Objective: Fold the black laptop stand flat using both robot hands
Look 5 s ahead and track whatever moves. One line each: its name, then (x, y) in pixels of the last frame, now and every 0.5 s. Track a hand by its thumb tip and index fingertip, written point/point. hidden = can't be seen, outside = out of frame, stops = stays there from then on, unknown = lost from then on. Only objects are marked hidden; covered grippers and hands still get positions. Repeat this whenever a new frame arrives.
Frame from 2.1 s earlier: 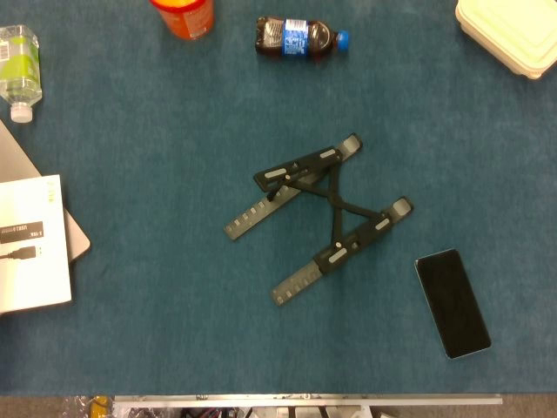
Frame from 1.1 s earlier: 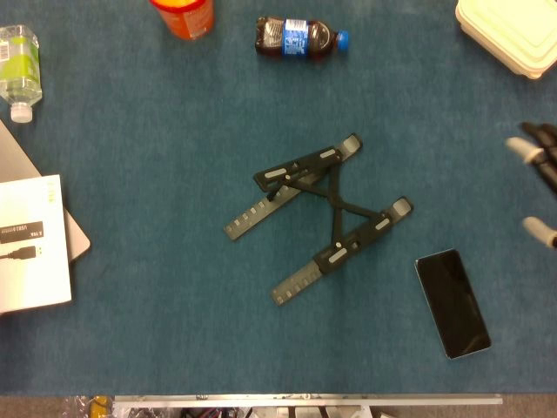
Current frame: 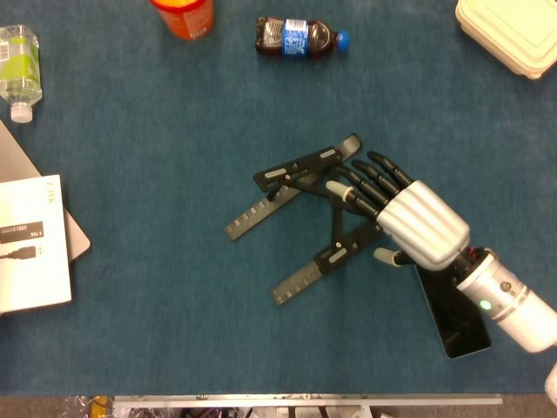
black folding laptop stand: (319, 212) (317, 209) (307, 195) (299, 175) (301, 172) (301, 171) (303, 167) (307, 161) (311, 156) (318, 151) (318, 151)
left robot hand: outside outside outside outside outside outside outside (88, 216)/(111, 164) (133, 213)/(162, 165) (128, 217)/(156, 169) (127, 218)/(154, 169)
right robot hand: (377, 253)/(329, 185) (366, 248)/(316, 185) (354, 224)/(303, 159) (352, 192)/(301, 126) (348, 206)/(295, 141) (330, 210)/(275, 150) (332, 184)/(273, 125) (354, 152)/(304, 92) (380, 123)/(343, 66) (407, 116)/(375, 55) (402, 126)/(368, 68)

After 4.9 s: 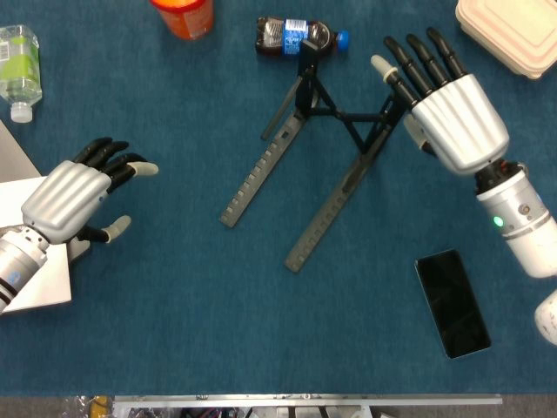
left robot hand: (129, 219)/(156, 170) (119, 216)/(146, 166) (108, 218)/(135, 167) (103, 220)/(129, 169) (103, 222)/(129, 172) (103, 222)/(129, 172) (97, 222)/(124, 171) (95, 224)/(122, 173) stops
right robot hand: (406, 118)/(373, 59) (385, 159)/(348, 101) (355, 187)/(318, 128) (344, 200)/(308, 143) (350, 202)/(319, 147) (357, 204)/(328, 149) (309, 212)/(273, 158) (285, 186)/(252, 129) (288, 167)/(260, 109) (288, 185)/(255, 126) (308, 190)/(270, 125)

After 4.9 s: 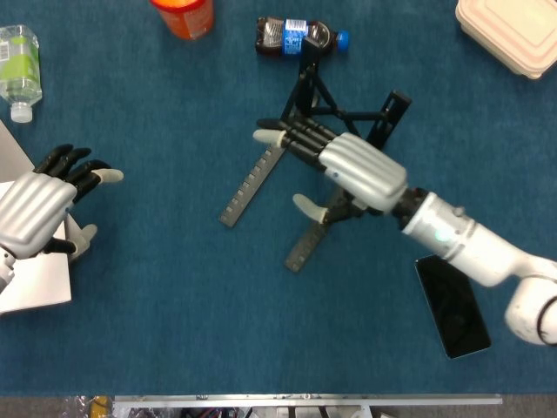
black folding laptop stand: (319, 150) (319, 150) (319, 150) (317, 152) (305, 166) (302, 162) stops
left robot hand: (94, 227)/(121, 176) (93, 226)/(118, 176) (80, 211)/(102, 159) (65, 210)/(86, 157) (60, 209)/(81, 155) (54, 207)/(74, 152) (57, 205)/(77, 149) (59, 203)/(80, 148) (60, 205)/(80, 149) (62, 206)/(83, 151) (65, 206)/(87, 151)
right robot hand: (295, 198)/(255, 134) (361, 160)/(331, 87) (413, 143)/(394, 67) (392, 157)/(370, 88) (346, 209)/(310, 148) (338, 242)/(294, 185) (351, 248)/(306, 190) (366, 268)/(318, 218) (368, 245)/(325, 198) (370, 223)/(332, 174) (380, 222)/(347, 172)

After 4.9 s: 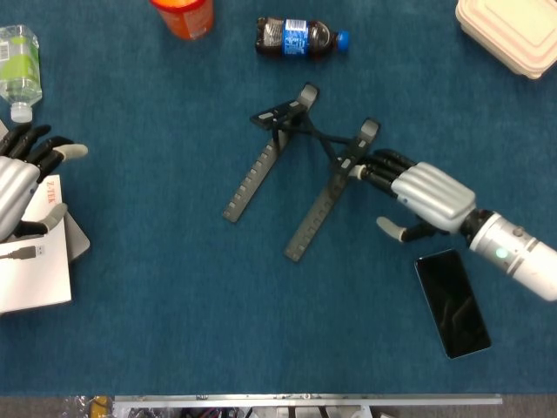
black folding laptop stand: (301, 161) (301, 161) (301, 161) (305, 159) (312, 147) (315, 144) (315, 144) (315, 144) (315, 143) stops
left robot hand: (64, 206)/(86, 151) (67, 207)/(89, 151) (64, 208)/(86, 152) (57, 209)/(78, 152) (64, 210)/(85, 154) (66, 209)/(88, 154) (58, 210)/(79, 154) (49, 212)/(70, 156) (45, 215)/(66, 158) (48, 215)/(70, 158) (44, 217)/(65, 159)
right robot hand: (379, 220)/(346, 171) (384, 230)/(347, 177) (351, 248)/(310, 198) (345, 221)/(308, 170) (368, 194)/(337, 138) (371, 200)/(340, 142) (332, 205)/(299, 149) (293, 197)/(260, 142) (280, 174)/(252, 118) (293, 156)/(268, 98) (281, 167)/(254, 110)

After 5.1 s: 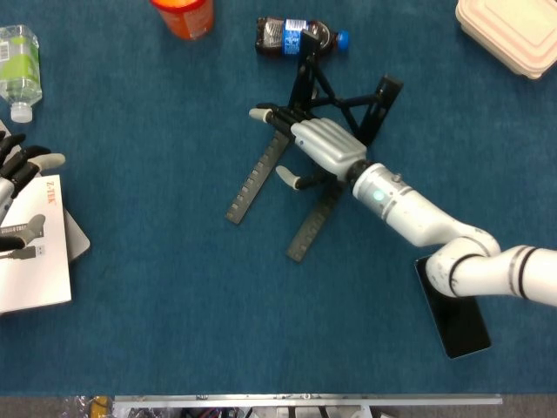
black folding laptop stand: (318, 140) (319, 139) (318, 140) (318, 140) (318, 140) (318, 140) (318, 140) (318, 140) (309, 154) (302, 170) (301, 173)
left robot hand: (43, 217)/(64, 159) (38, 219)/(57, 160) (37, 219)/(56, 160) (40, 217)/(60, 158) (44, 209)/(63, 152) (40, 195)/(57, 138) (44, 197)/(61, 140) (41, 200)/(57, 142) (34, 202)/(49, 144) (29, 203)/(44, 145) (59, 204)/(79, 146)
right robot hand: (278, 169)/(251, 112) (278, 152)/(255, 95) (274, 180)/(244, 123) (302, 189)/(264, 127) (367, 173)/(332, 101) (443, 157)/(425, 77) (450, 132)/(439, 53) (412, 140)/(394, 67) (370, 195)/(338, 128) (360, 224)/(320, 161) (377, 215)/(336, 155)

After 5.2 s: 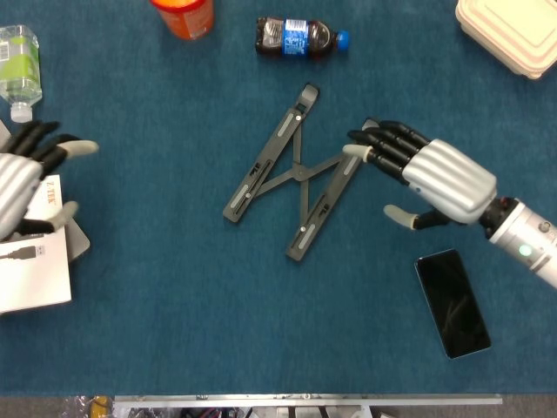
black folding laptop stand: (301, 173) (301, 173) (301, 173) (301, 173) (291, 172) (276, 170) stops
left robot hand: (75, 205)/(97, 146) (151, 201)/(178, 152) (124, 182)/(147, 128) (81, 188)/(100, 130) (59, 195)/(74, 135) (54, 195)/(68, 135) (95, 181)/(107, 138) (139, 163)/(147, 157) (143, 199)/(147, 171) (135, 185)/(163, 123) (159, 206)/(173, 166)
right robot hand: (386, 209)/(345, 149) (406, 205)/(363, 145) (408, 195)/(360, 141) (382, 189)/(330, 141) (350, 183)/(297, 139) (327, 179)/(273, 136) (349, 179)/(295, 129) (389, 173)/(339, 119) (380, 178)/(330, 128) (374, 182)/(321, 128) (381, 166)/(332, 104)

